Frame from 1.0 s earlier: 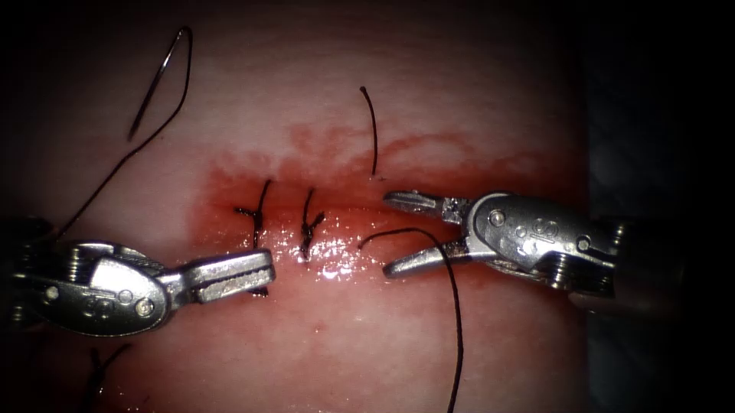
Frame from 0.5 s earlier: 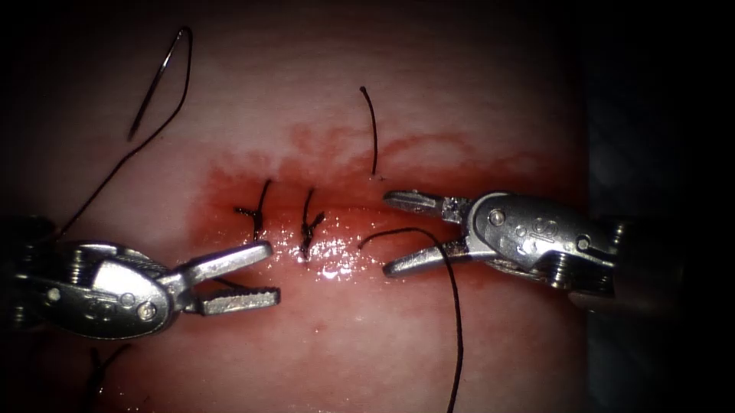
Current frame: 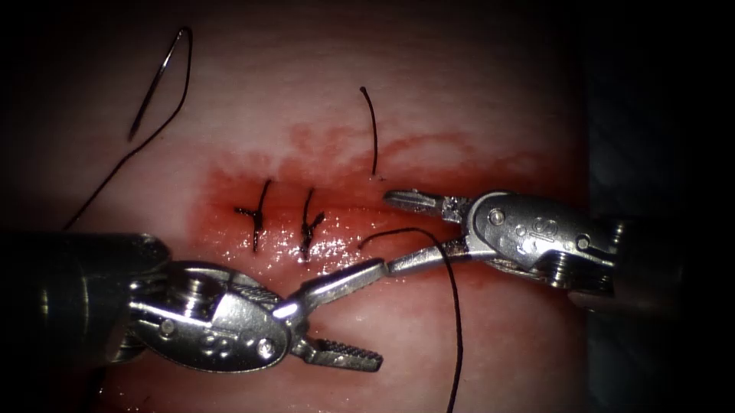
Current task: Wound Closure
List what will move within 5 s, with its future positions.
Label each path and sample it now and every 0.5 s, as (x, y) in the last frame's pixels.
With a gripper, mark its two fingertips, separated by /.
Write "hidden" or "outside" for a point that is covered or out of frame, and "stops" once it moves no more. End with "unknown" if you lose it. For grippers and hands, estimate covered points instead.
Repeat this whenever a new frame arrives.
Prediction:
black suture thread: (448, 264) (449, 265) (449, 267) (433, 269) (385, 274) (347, 256) (353, 249) (358, 247) stops
left gripper: (385, 267)/(381, 363) (446, 282)/(431, 384) (489, 306)/(472, 390) (484, 347)/(480, 366) (420, 307)/(415, 328) (376, 288)/(373, 308) (385, 275)/(382, 295) (396, 265)/(389, 309) (403, 254)/(394, 329) (411, 243)/(399, 350) (386, 264)/(374, 363)
right gripper: (385, 197)/(387, 270) (385, 198)/(385, 271) (385, 201)/(385, 272) (385, 201)/(384, 273) (387, 196)/(386, 269) (397, 168)/(396, 245) (372, 166)/(379, 244) (377, 163)/(383, 223) (391, 158)/(394, 195) (405, 154)/(405, 168) (406, 151)/(406, 165)

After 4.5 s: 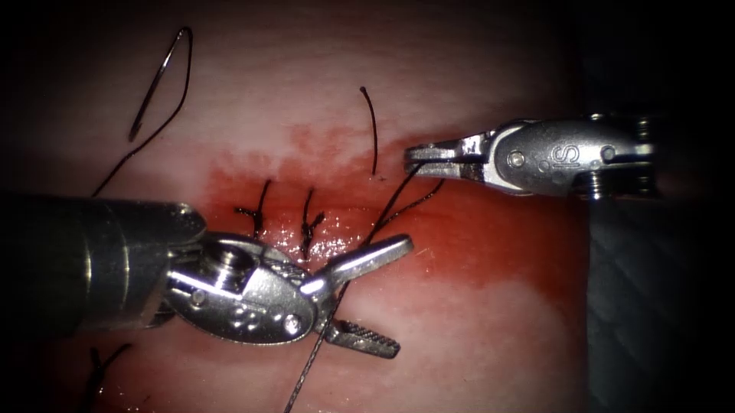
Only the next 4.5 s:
black suture thread: (363, 244) (361, 246) (359, 247) (358, 249) (357, 252) (356, 254) (314, 257) (276, 181) (242, 142) (253, 116)
left gripper: (411, 243)/(399, 350) (386, 264)/(374, 363) (361, 285)/(349, 376) (342, 309)/(331, 386) (331, 339)/(324, 390) (321, 369)/(316, 394) (266, 336)/(263, 357) (183, 297)/(181, 319) (124, 237)/(127, 260) (153, 204)/(157, 225)
right gripper: (405, 154)/(405, 168) (406, 151)/(406, 165) (406, 148)/(406, 162) (406, 147)/(406, 161) (403, 149)/(403, 164) (401, 151)/(401, 166) (403, 157)/(404, 173) (415, 137)/(423, 218) (449, 143)/(450, 226) (443, 155)/(443, 236)

